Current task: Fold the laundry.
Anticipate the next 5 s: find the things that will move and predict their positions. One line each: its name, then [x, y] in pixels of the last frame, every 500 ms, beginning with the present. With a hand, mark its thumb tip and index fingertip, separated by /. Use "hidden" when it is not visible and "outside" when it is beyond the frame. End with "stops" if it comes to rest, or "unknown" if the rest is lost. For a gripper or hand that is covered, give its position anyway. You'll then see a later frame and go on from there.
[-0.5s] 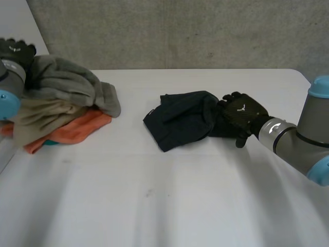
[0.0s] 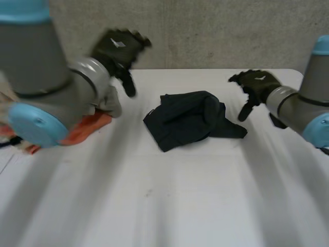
dark navy shorts: [190, 121] [190, 122] [189, 124] [189, 114] [164, 98] [190, 138] [190, 138] [211, 116] [220, 123] [212, 123] [190, 129]
left robot hand: [132, 95]/[150, 44] [151, 126]/[164, 88] [170, 157]/[179, 133] [138, 119]/[142, 107] [188, 39]/[195, 27] [180, 96]/[200, 40] [123, 136]/[136, 94] [141, 149]/[151, 109] [168, 153]/[184, 111] [168, 153]/[179, 114] [179, 173]/[182, 131]
right robot hand: [241, 119]/[229, 80] [217, 115]/[205, 84] [193, 111]/[181, 87] [202, 98]/[179, 62] [259, 101]/[252, 51] [261, 123]/[249, 79] [209, 157]/[197, 113] [266, 85]/[261, 69] [278, 112]/[249, 86] [256, 122]/[245, 106] [206, 105]/[195, 89]

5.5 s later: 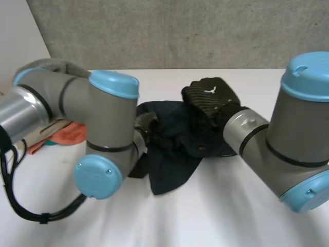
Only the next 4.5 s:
dark navy shorts: [181, 139] [181, 150] [179, 152] [178, 135] [182, 46] [185, 94] [192, 117] [184, 91] [184, 70] [171, 73]
left robot hand: [171, 146]/[172, 131] [148, 149]/[157, 139] [135, 158]/[141, 148] [122, 142]/[127, 131] [110, 30]/[116, 15] [120, 94]/[129, 81] [124, 133]/[133, 121] [97, 58]/[105, 40] [114, 36]/[121, 21] [114, 68]/[122, 54]
right robot hand: [198, 121]/[185, 102] [211, 158]/[203, 138] [215, 174]/[208, 154] [222, 161]/[215, 142] [242, 33]/[230, 13] [236, 101]/[227, 83] [241, 142]/[233, 125] [282, 60]/[270, 40] [257, 35]/[249, 19] [230, 83]/[221, 69]

